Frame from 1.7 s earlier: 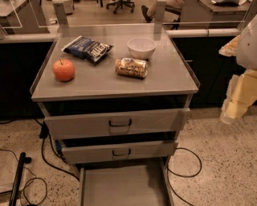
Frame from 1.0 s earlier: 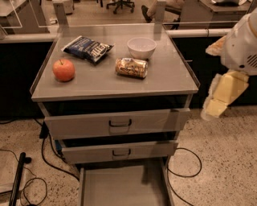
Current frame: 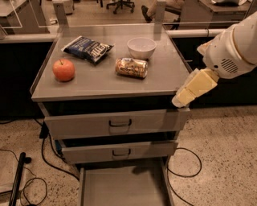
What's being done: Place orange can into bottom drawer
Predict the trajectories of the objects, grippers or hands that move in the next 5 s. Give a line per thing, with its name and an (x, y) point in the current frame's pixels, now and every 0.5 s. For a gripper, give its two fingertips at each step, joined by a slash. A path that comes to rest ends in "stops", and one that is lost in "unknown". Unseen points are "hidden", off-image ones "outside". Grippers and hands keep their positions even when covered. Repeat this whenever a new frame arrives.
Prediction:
robot gripper with yellow fingers: (175, 103)/(198, 49) (166, 98)/(186, 44) (155, 95)/(173, 45) (147, 93)/(162, 48) (141, 88)/(155, 47) (135, 84)/(150, 51) (133, 81)/(147, 54) (133, 79)/(144, 57) (135, 75)/(141, 61) (135, 74)/(141, 59) (135, 73)/(141, 57)

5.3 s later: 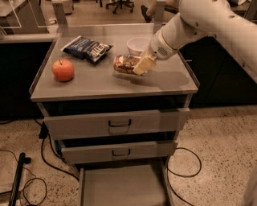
orange can: (130, 65) (137, 63) (145, 61) (157, 73) (167, 88) (169, 101) (160, 116) (155, 138) (151, 154) (151, 159) (149, 164)
robot gripper with yellow fingers: (136, 72)/(141, 56) (145, 71)/(149, 53) (154, 71)/(157, 50) (166, 85)/(171, 61) (175, 101)/(182, 76) (177, 114)/(184, 90) (166, 129)/(173, 107) (160, 150)/(167, 129) (155, 167)/(162, 147) (154, 170)/(161, 151) (152, 175)/(159, 158)

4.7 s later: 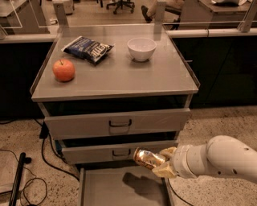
orange can: (151, 160) (148, 166) (147, 173) (143, 179) (140, 181) (138, 184) (135, 188) (134, 195) stops
robot gripper with yellow fingers: (154, 172)/(161, 152) (151, 177)/(158, 160) (149, 182)/(156, 167) (147, 188)/(151, 173) (145, 191)/(148, 175) (143, 192)/(146, 177) (140, 195)/(144, 180) (138, 202)/(141, 188) (137, 204)/(140, 190) stops

